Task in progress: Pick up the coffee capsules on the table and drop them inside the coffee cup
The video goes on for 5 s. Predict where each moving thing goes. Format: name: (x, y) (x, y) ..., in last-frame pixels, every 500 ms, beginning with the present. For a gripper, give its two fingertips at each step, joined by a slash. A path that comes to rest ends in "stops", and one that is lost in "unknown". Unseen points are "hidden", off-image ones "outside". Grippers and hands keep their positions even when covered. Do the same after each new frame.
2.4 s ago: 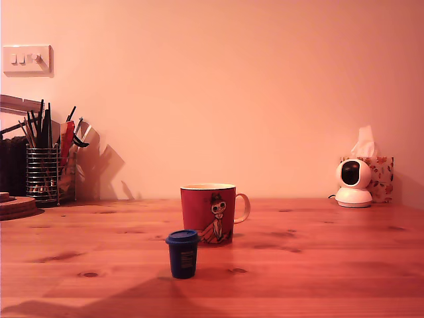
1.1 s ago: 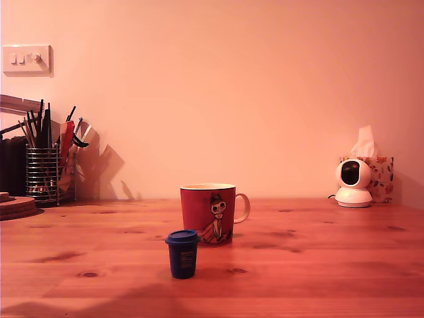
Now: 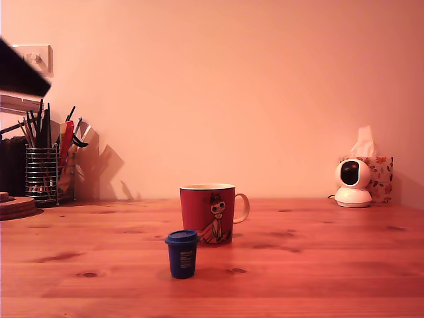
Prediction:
gripper: (43, 91)/(43, 91) (38, 102)/(38, 102) (43, 100)/(43, 100) (47, 120)/(56, 109) (35, 132)/(55, 113) (65, 138)/(80, 126) (84, 177)/(98, 175) (105, 196)/(120, 198) (120, 206)/(135, 210) (125, 226)/(140, 232) (131, 240)/(146, 248)

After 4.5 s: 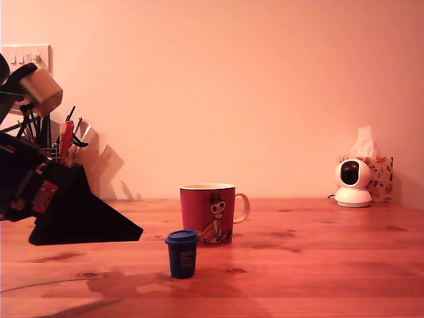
blue coffee capsule: (182, 254) (182, 254) (182, 254) (182, 254) (182, 254) (182, 253) (181, 251) (181, 248) (173, 211) (152, 165) (148, 146)
gripper: (125, 226)/(140, 232) (131, 240)/(146, 248) (145, 258)/(161, 270) (170, 255)/(187, 267) (188, 256)/(205, 269) (190, 261)/(206, 272) (194, 264)/(201, 269) (194, 264)/(201, 269) (188, 224)/(196, 224) (158, 175)/(168, 172) (157, 153)/(168, 148)

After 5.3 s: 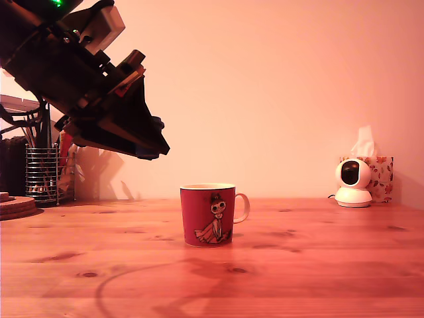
blue coffee capsule: (148, 138) (146, 139) (164, 136) (182, 133) (192, 149) (201, 166) (201, 167) hidden hidden hidden hidden
gripper: (155, 155)/(166, 150) (151, 156)/(163, 151) (156, 143)/(168, 138) (185, 148)/(197, 143) (197, 174)/(209, 170) (203, 181)/(216, 178) (200, 183)/(218, 179) (196, 184)/(224, 177) (194, 190)/(215, 185) (196, 152)/(196, 152) (185, 115)/(186, 115)

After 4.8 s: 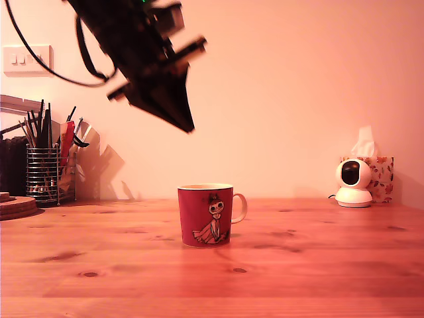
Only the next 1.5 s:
gripper: (192, 129)/(192, 129) (174, 85)/(174, 85) (81, 88)/(81, 88) outside

